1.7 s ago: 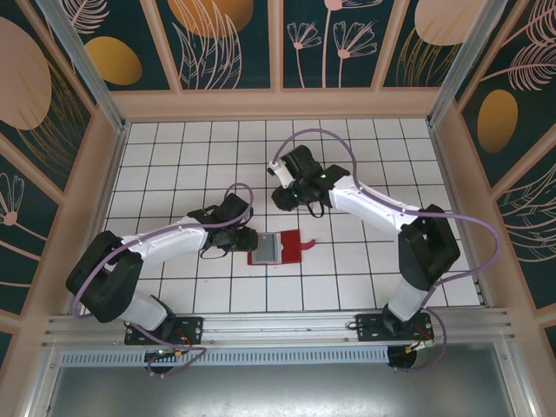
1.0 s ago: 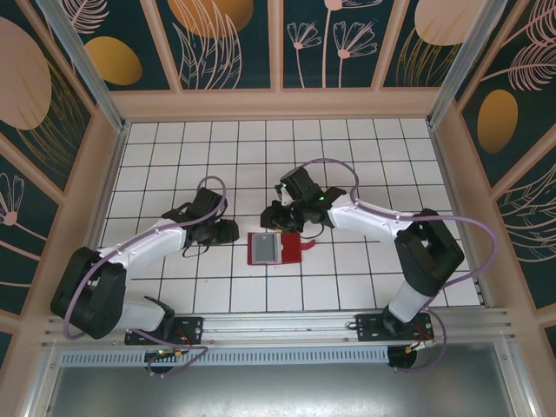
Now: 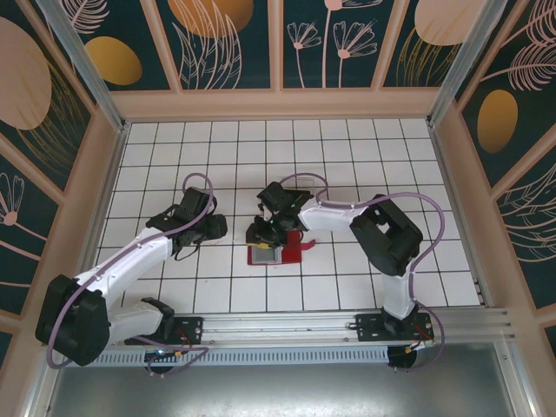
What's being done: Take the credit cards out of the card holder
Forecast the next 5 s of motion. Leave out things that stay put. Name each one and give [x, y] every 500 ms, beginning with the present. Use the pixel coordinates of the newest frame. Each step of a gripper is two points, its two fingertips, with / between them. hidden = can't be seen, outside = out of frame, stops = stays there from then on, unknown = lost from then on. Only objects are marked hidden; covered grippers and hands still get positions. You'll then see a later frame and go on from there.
robot's left gripper: [207, 227]/[221, 225] [207, 228]/[221, 226] [208, 229]/[223, 227] [210, 228]/[224, 227] [212, 227]/[226, 225] [215, 226]/[229, 224] [218, 228]/[231, 227] [228, 232]/[240, 231] [244, 241]/[255, 240] [249, 247]/[259, 246] [246, 248]/[256, 247]
robot's right gripper: [249, 243]/[258, 245] [252, 245]/[262, 247] [254, 246]/[268, 247] [264, 246]/[278, 245] [271, 244]/[288, 243] [282, 247]/[298, 245] [291, 251]/[307, 249] [293, 242]/[310, 241] [279, 239]/[294, 240] [272, 238]/[285, 241] [265, 242]/[277, 245]

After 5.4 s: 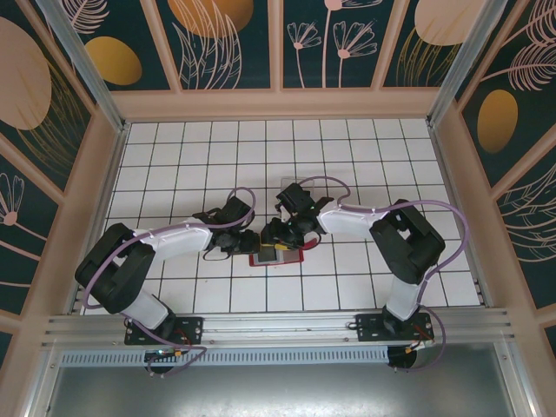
robot's right gripper: [264, 243]/[276, 246] [264, 243]/[275, 247] [264, 243]/[276, 246] [269, 242]/[281, 245] [273, 242]/[282, 244] [273, 243]/[279, 244] [275, 246]/[279, 247] [273, 246]/[277, 247] [275, 246]/[276, 246] [282, 242]/[283, 242] [284, 241]/[285, 241]

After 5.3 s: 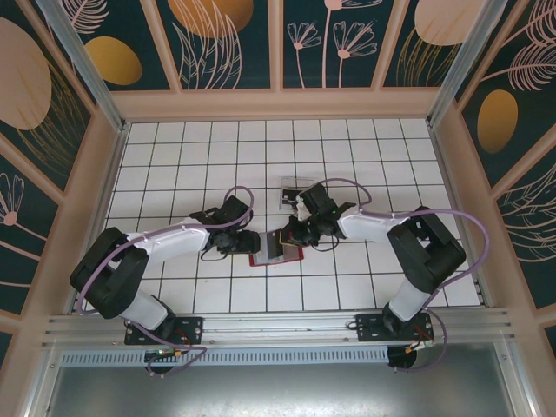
black credit card: [275, 244] [279, 241] [283, 239] [288, 231] [297, 208] [299, 194] [299, 187] [298, 191] [297, 193] stops
robot's right gripper: [282, 241]/[282, 241] [275, 245]/[276, 245] [282, 243]/[282, 243] [292, 230]/[292, 230] [300, 207]/[301, 207] [301, 190]/[301, 190] [299, 181]/[299, 181] [297, 189]/[297, 189] [296, 194]/[297, 194] [297, 195]/[297, 190] [298, 187]/[299, 180]

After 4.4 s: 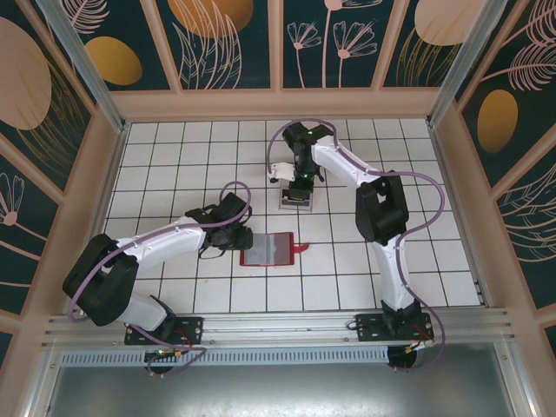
robot's left gripper: [235, 241]/[247, 241] [234, 241]/[246, 241] [235, 240]/[247, 240] [236, 235]/[249, 235] [227, 224]/[239, 223] [203, 215]/[216, 213] [189, 208]/[204, 207] stops
robot's right gripper: [297, 196]/[297, 191] [298, 190]/[299, 183] [292, 176]/[297, 170] [293, 190]/[299, 190] [282, 210]/[287, 212] [259, 235]/[266, 236] [243, 240]/[250, 241] [243, 246]/[251, 247] [250, 247]/[260, 247] [257, 245]/[270, 244] [265, 243]/[281, 241]

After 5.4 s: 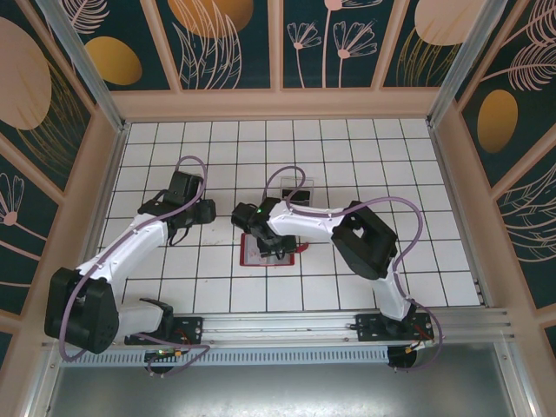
robot's left gripper: [195, 210]/[209, 210] [203, 218]/[217, 217] [218, 224]/[231, 223] [241, 232]/[251, 231] [245, 245]/[254, 244] stops
robot's right gripper: [274, 251]/[290, 248] [282, 251]/[298, 249] [285, 238]/[300, 237] [274, 241]/[285, 243] [266, 237]/[275, 240] [264, 244]/[273, 246] stops

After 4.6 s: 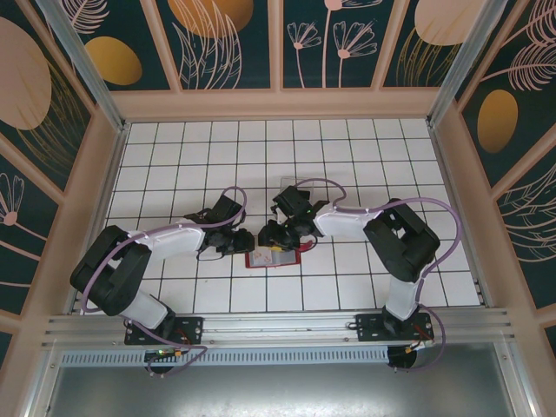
pale pink credit card: [262, 251] [266, 250] [267, 249] [267, 249] [267, 249] [267, 249] [266, 249] [268, 249] [274, 248] [281, 243] [290, 224]
robot's right gripper: [261, 245]/[270, 248] [265, 243]/[274, 245] [267, 241]/[276, 243] [271, 243]/[280, 245] [269, 243]/[277, 245] [270, 247]/[276, 249] [270, 247]/[274, 249] [275, 247]/[277, 248] [280, 244]/[281, 245] [286, 240]/[286, 240] [295, 218]/[295, 218]

